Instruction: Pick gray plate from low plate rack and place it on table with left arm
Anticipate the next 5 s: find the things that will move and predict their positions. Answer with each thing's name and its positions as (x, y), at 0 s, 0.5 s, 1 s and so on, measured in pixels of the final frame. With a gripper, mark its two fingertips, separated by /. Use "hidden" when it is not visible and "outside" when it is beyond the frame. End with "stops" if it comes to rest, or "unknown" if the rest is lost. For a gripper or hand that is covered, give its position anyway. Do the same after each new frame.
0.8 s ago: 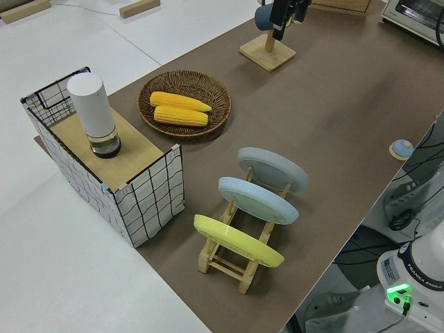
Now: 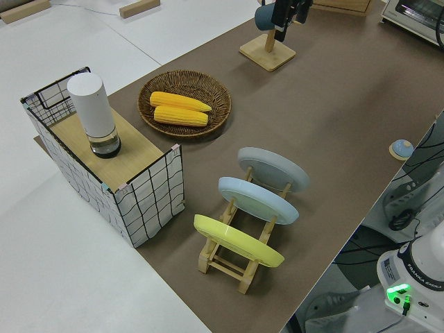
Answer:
gray plate: (273, 170) (273, 170) (273, 170) (273, 170) (273, 170) (273, 170) (274, 169) (275, 167) (278, 161) (282, 153) (297, 125)
black robot gripper: (279, 40)/(300, 22) (274, 58)/(296, 40) (268, 77)/(292, 57) (271, 111)/(293, 89) (264, 149)/(284, 125) (261, 172)/(278, 149) (267, 176)/(278, 158) (271, 170)/(276, 162) (275, 163)/(278, 158) (279, 154)/(282, 149) (295, 125)/(298, 120)

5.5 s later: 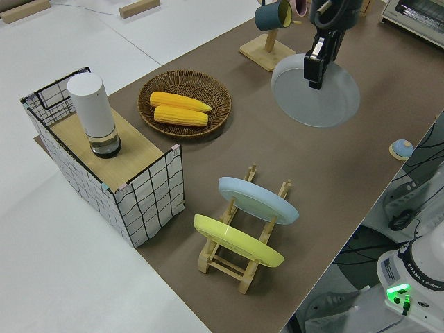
gray plate: (316, 91) (317, 94) (318, 96) (319, 100) (320, 110) (320, 119) (316, 125) (313, 131) (308, 137) stops
black robot gripper: (315, 88)/(318, 83) (314, 91)/(316, 87) (313, 95)/(315, 90) (312, 99)/(314, 95) (312, 109)/(315, 105) (312, 118)/(316, 112) (307, 125)/(316, 112) (300, 127)/(314, 108) (285, 108)/(303, 90) (279, 79)/(299, 61) (277, 53)/(299, 35)

